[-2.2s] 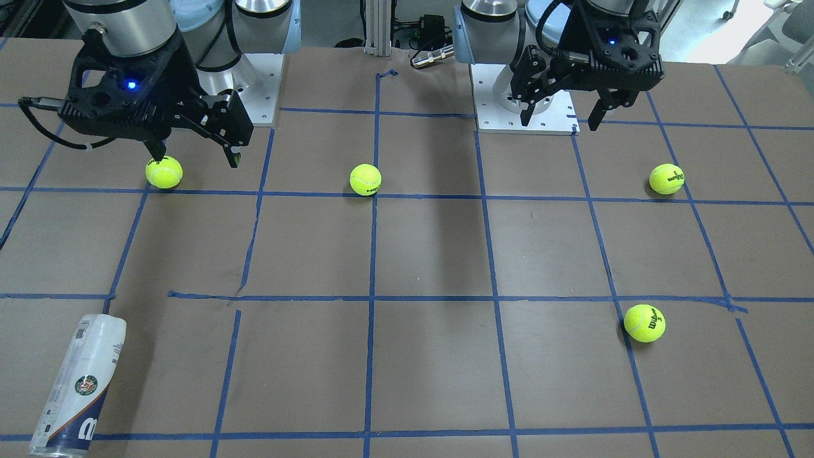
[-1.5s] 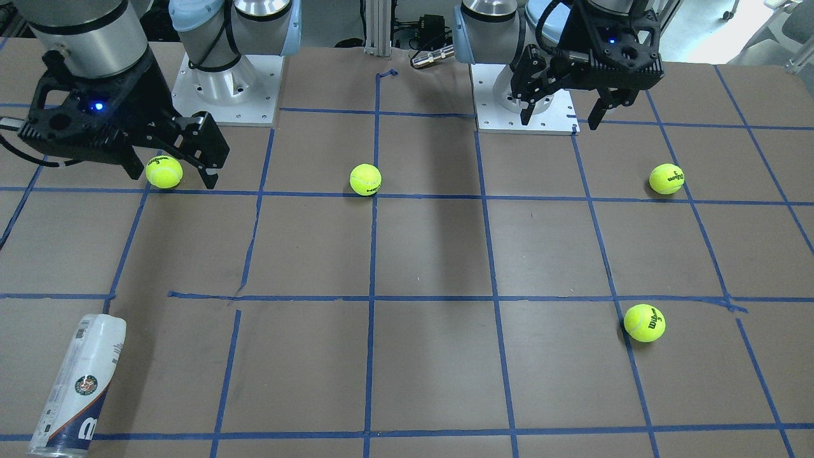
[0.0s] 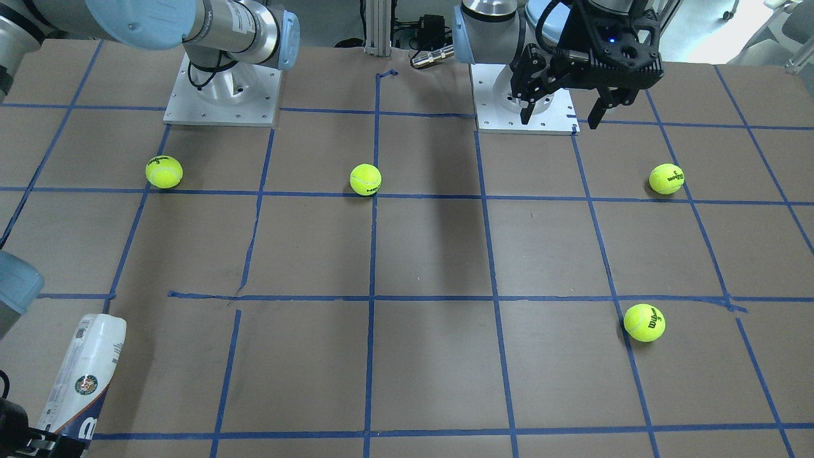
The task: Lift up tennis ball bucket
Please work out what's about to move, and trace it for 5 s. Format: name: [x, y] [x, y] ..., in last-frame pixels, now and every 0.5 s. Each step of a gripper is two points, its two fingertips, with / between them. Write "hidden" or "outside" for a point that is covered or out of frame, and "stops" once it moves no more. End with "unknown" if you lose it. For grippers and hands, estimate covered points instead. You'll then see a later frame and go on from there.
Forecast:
clear tennis ball can with white and navy label: [80, 385] [82, 385] [84, 385] [85, 383] [103, 380] [146, 379] [235, 378] [300, 357] [340, 323] [375, 294] [376, 295]
robot's right gripper: outside/[13, 447] [82, 452]/[27, 441] [97, 441]/[45, 432] [98, 434]/[53, 428] [110, 425]/[74, 429] [204, 412]/[170, 434] [311, 387]/[290, 420] [390, 327]/[382, 360] [406, 297]/[401, 325] [419, 284]/[417, 314] [420, 275]/[416, 316]

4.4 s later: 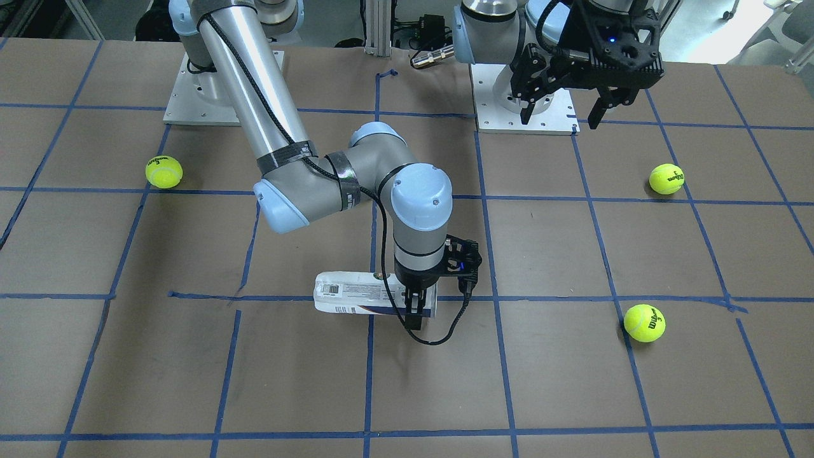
clear tennis ball can with white and navy label: [375, 294] [376, 295] [378, 296] [378, 296] [378, 296] [378, 296] [376, 297] [374, 297] [371, 298] [400, 309] [430, 321]
robot's left gripper: [587, 126]/[526, 122] [587, 126]/[526, 122] [585, 129]/[523, 125] [559, 152]/[501, 143] [496, 228]/[447, 213] [456, 271]/[418, 257] [447, 296]/[415, 283] [431, 305]/[404, 293] [410, 303]/[401, 300] [409, 300]/[409, 300] [459, 315]/[459, 315]
robot's right gripper: [419, 285]/[416, 315] [420, 275]/[416, 316] [412, 277]/[404, 320] [350, 278]/[320, 325] [272, 222]/[213, 257] [220, 132]/[148, 142] [202, 123]/[130, 121] [194, 131]/[123, 128] [194, 133]/[122, 131] stops

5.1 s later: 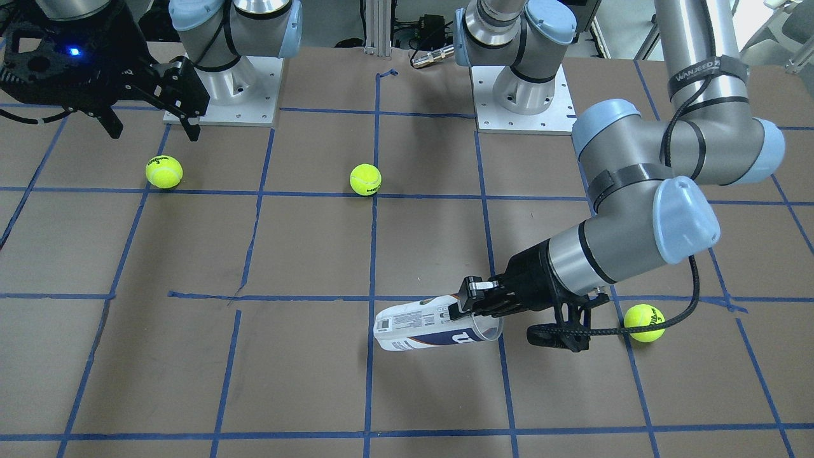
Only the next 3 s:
clear tennis ball can with white and navy label: [438, 324] [472, 331] [483, 335] stops
robot's left gripper: [475, 319]/[475, 319] [480, 316]/[480, 316] [457, 324]/[457, 324] [463, 327]/[442, 326] [488, 286]/[424, 280] [510, 169]/[445, 163] [554, 138]/[492, 131]

